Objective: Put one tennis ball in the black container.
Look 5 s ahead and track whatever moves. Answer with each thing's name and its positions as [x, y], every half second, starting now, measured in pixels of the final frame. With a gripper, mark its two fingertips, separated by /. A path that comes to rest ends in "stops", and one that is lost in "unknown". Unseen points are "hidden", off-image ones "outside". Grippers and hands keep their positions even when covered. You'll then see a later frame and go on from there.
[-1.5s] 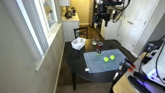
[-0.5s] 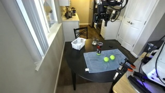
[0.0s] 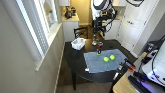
gripper: [104, 37]/[96, 38] [105, 42]/[99, 46] [109, 45]/[104, 49] [109, 45]/[104, 49] [109, 50]/[104, 54] [111, 57]/[106, 61] [109, 59]/[106, 64] [108, 59]/[104, 64] [111, 57]/[106, 61] [111, 55]/[106, 58] [113, 56]/[107, 59]

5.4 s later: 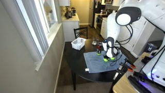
yellow-green tennis ball: [106, 59] [106, 59] [106, 59] [106, 59] [106, 58] [105, 58] [105, 56] [104, 51] [103, 45] [104, 41] [103, 39]
gripper: [113, 57]/[107, 59] [111, 57]/[105, 59] [110, 57]/[104, 59] [109, 57]/[103, 59] [109, 59]/[104, 60] [108, 59]/[104, 60] [107, 57]/[102, 58] [105, 51]/[101, 52] [105, 44]/[101, 45] [107, 41]/[102, 41] [105, 40]/[101, 40]

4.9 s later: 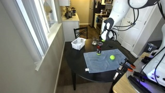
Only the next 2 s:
yellow-green tennis ball: [103, 39] [101, 41] [99, 42] [99, 47] [100, 50]
gripper: [106, 40]/[101, 40] [102, 41]/[98, 41] [101, 43]/[97, 43] [102, 43]/[96, 43] [102, 43]/[97, 43]

